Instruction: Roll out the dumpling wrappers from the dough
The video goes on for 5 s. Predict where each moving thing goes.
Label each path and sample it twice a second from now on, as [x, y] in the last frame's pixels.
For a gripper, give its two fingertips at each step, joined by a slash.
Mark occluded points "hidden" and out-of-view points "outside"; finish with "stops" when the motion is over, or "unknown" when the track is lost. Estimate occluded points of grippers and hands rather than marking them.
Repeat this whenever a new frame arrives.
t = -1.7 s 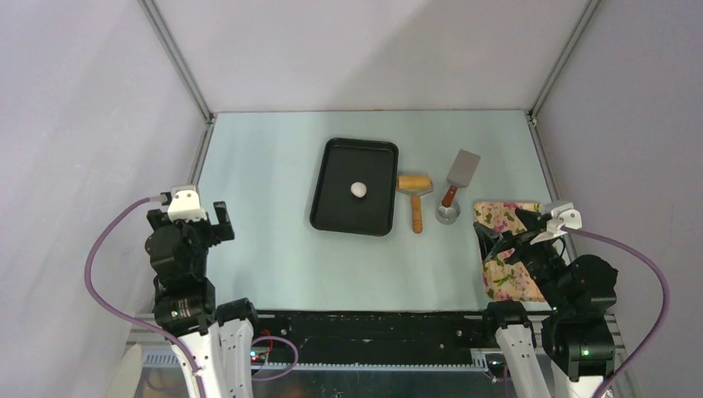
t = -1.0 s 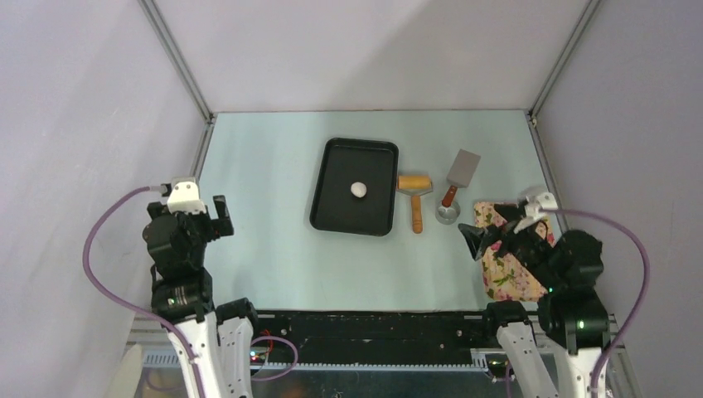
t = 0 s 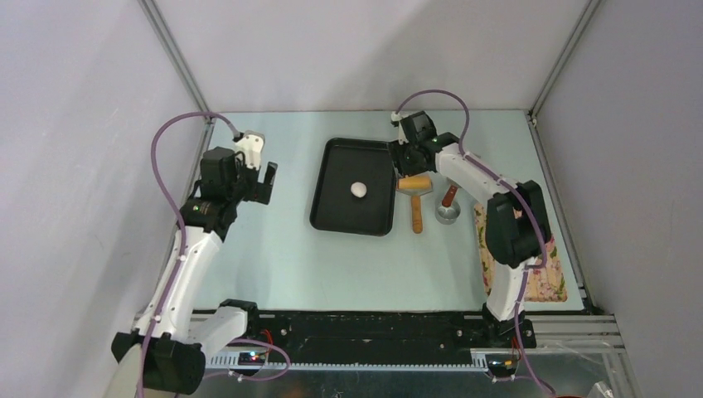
wooden dough roller: [415, 198] [415, 198] [415, 198] [416, 198] [414, 193] [410, 185] [398, 209] [390, 225] [394, 204] [387, 207] [372, 237]
robot's left gripper: [234, 174]/[267, 183] [231, 170]/[265, 178] [228, 168]/[263, 177] [228, 167]/[263, 174] [240, 160]/[274, 169] [277, 138]/[307, 150] [318, 144]/[339, 164] [361, 167]/[370, 187] [284, 146]/[311, 155] [273, 155]/[300, 163] [341, 178]/[354, 203]
robot's right gripper: [397, 175]/[412, 171] [408, 194]/[420, 191] [410, 201]/[422, 197] [412, 206]/[421, 204] [417, 188]/[425, 185] [416, 173]/[423, 168] [403, 212]/[406, 203] [400, 242]/[401, 232] [404, 201]/[409, 194] [382, 217]/[386, 209] [385, 246]/[385, 236]

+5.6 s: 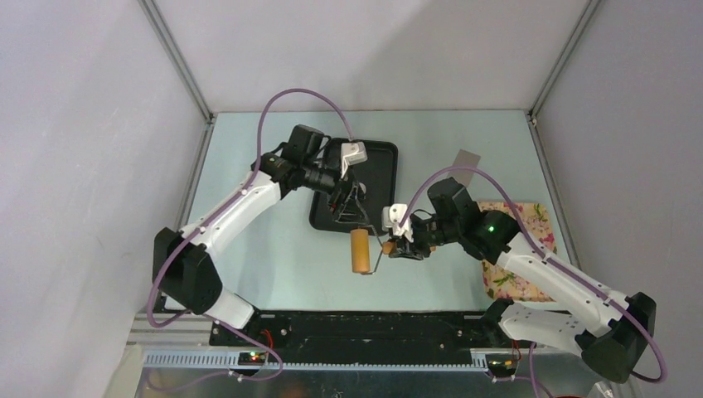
wooden dough roller: [375, 250] [375, 249] [375, 248] [375, 249] [375, 250] [374, 242] [372, 234] [371, 233] [370, 234] [367, 224] [367, 206]
robot's left gripper: [366, 199]/[370, 221] [372, 217]/[372, 234] [376, 226]/[376, 230] [375, 229]/[375, 235] [378, 233]/[378, 233] [378, 225]/[378, 225] [375, 220]/[375, 220] [370, 222]/[370, 222] [368, 222]/[368, 222] [361, 213]/[361, 213] [360, 190]/[360, 190]
robot's right gripper: [389, 253]/[388, 243] [390, 250]/[390, 240] [388, 251]/[388, 241] [388, 248]/[388, 239] [389, 251]/[389, 241] [387, 243]/[388, 233] [387, 232]/[389, 219] [387, 235]/[390, 209] [394, 241]/[395, 212] [397, 227]/[400, 203] [391, 199]/[395, 183]

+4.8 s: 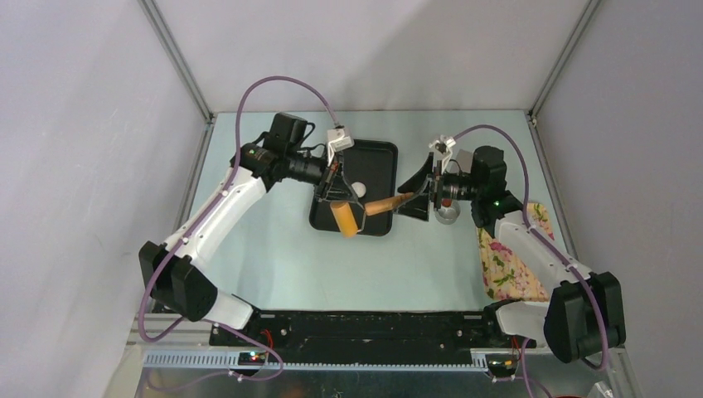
wooden dough roller: [366, 211] [371, 195] [374, 192] [376, 192] [376, 191] [376, 190] [374, 188] [373, 188] [372, 189] [372, 181] [380, 195]
robot's left gripper: [358, 199]/[358, 199] [361, 182]/[361, 182] [364, 183]/[364, 183] [365, 181]/[365, 181] [363, 180]/[363, 180] [362, 178]/[362, 178] [361, 176]/[361, 176] [361, 176]/[361, 176] [351, 166]/[359, 175] [293, 145]/[317, 145] [302, 174]/[321, 172]
robot's right gripper: [393, 208]/[397, 190] [388, 191]/[393, 178] [380, 193]/[382, 183] [379, 188]/[380, 182] [379, 191]/[380, 182] [382, 187]/[382, 180] [383, 181]/[383, 176] [380, 179]/[381, 177] [377, 182]/[379, 180] [370, 175]/[376, 169] [373, 191]/[378, 185]

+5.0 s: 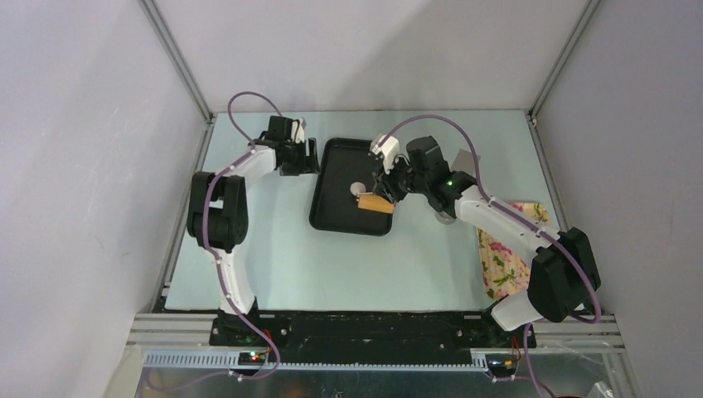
wooden dough roller: [380, 195] [379, 197] [377, 198] [374, 202] [364, 188] [367, 192] [366, 192] [365, 195] [365, 199] [372, 202] [372, 201]
black tray: [355, 187] [355, 187] [358, 193] [360, 202] stops
white dough ball: [358, 189] [358, 189] [361, 196] [364, 204] stops
robot's left gripper: [300, 174]/[320, 172] [316, 187]/[321, 187] [323, 195]/[323, 195] [326, 202]/[326, 202] stops
robot's right gripper: [374, 190]/[379, 184] [373, 194]/[377, 187] [370, 196]/[375, 188] [366, 200]/[371, 193] [357, 185]/[362, 178] [359, 190]/[364, 183] [358, 192]/[363, 185] [359, 195]/[363, 188] [358, 197]/[362, 190] [366, 200]/[371, 194] [364, 196]/[369, 190]

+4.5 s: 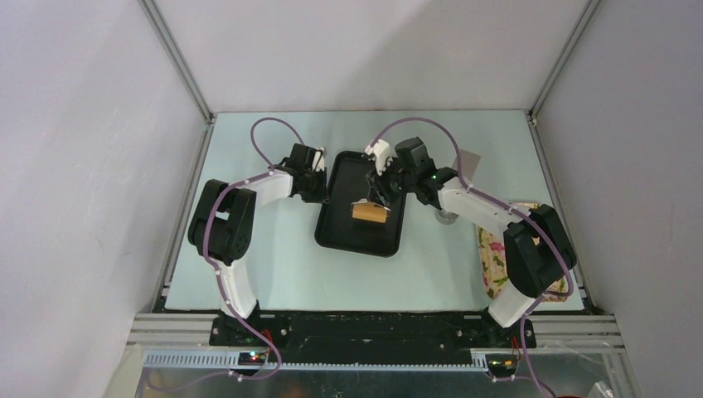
wooden dough roller: [373, 202] [371, 201] [370, 200] [371, 189] [368, 190] [368, 185] [367, 184] [366, 187] [365, 188] [366, 205] [369, 207]
robot's right gripper: [368, 198]/[372, 192] [363, 196]/[368, 190] [363, 199]/[368, 193] [365, 184]/[371, 179] [361, 187]/[367, 181] [360, 183]/[366, 177] [361, 180]/[366, 174] [358, 185]/[363, 179] [356, 190]/[360, 183] [356, 201]/[360, 194] [366, 203]/[370, 197]

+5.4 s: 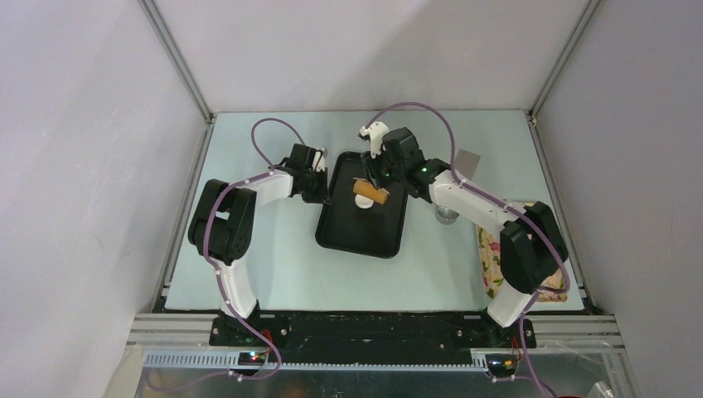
wooden dough roller: [373, 183] [373, 183] [372, 183] [370, 181] [369, 180] [367, 185] [367, 194] [368, 197] [368, 202] [370, 206] [364, 190]
robot's right gripper: [368, 177]/[375, 172] [367, 179]/[375, 176] [373, 175]/[380, 172] [373, 171]/[380, 166] [359, 174]/[364, 168] [362, 185]/[364, 178] [364, 197]/[366, 189] [363, 199]/[365, 191] [364, 210]/[365, 202] [367, 212]/[370, 204] [359, 189]/[362, 182]

